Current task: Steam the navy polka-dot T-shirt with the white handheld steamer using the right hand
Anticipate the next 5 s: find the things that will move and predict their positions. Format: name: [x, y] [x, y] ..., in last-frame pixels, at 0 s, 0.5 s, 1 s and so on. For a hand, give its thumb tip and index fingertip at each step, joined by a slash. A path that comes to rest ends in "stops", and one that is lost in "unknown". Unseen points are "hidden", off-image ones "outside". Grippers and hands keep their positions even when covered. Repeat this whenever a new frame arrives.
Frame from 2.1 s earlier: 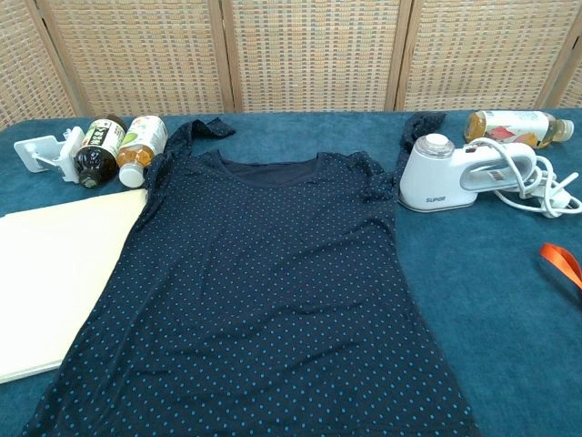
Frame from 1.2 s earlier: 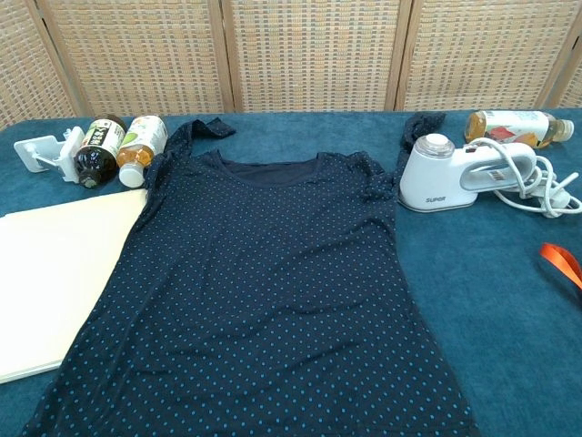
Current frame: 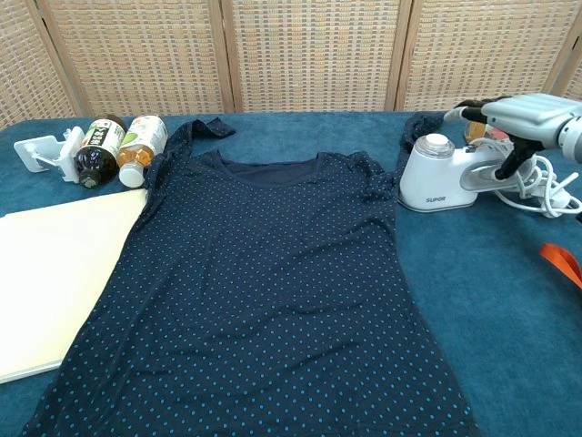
white handheld steamer: [464, 173] [464, 173] [463, 170] [458, 156] [486, 86] [433, 102] [317, 218] [286, 285] [314, 284] [369, 261] [332, 291]
right robot hand: [482, 175]/[445, 118] [473, 174]/[438, 120] [467, 174]/[433, 127] [468, 158]/[452, 130] [506, 87]/[486, 55] [455, 102]/[427, 67] [342, 207]/[301, 178] [312, 267]/[269, 239] [339, 270]/[298, 242] [389, 246]/[350, 222] [357, 274]/[313, 248]

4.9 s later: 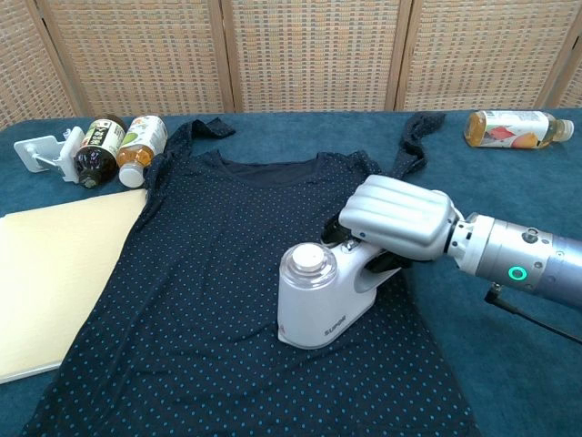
white handheld steamer: [341, 283] [296, 325] [343, 292] [358, 287] [343, 313] [358, 320] [371, 323] [362, 370] [369, 380] [392, 322] [349, 336]
right robot hand: [365, 267]/[323, 241] [325, 302]/[276, 277] [369, 273]/[324, 248] [385, 270]/[341, 243] [375, 295]/[328, 267] [390, 300]/[342, 273] [403, 303]/[354, 276] [395, 342]/[336, 322] [402, 351]/[338, 333] [424, 301]/[372, 277] [379, 313]/[328, 289]

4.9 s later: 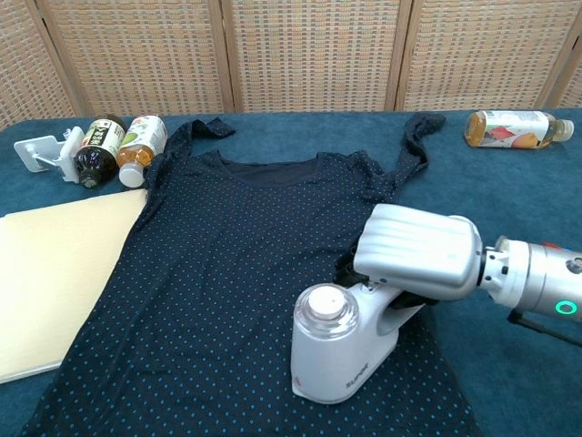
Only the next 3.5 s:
white handheld steamer: [357, 326] [315, 375] [335, 340] [400, 243] [476, 151] [509, 168] [509, 170] [505, 188]
right robot hand: [387, 305]/[337, 280] [348, 347]/[291, 328] [368, 316]/[316, 295] [426, 230]/[385, 202] [502, 146]/[472, 117] [527, 164]/[503, 137] [526, 177]/[476, 115] [523, 197]/[467, 117]

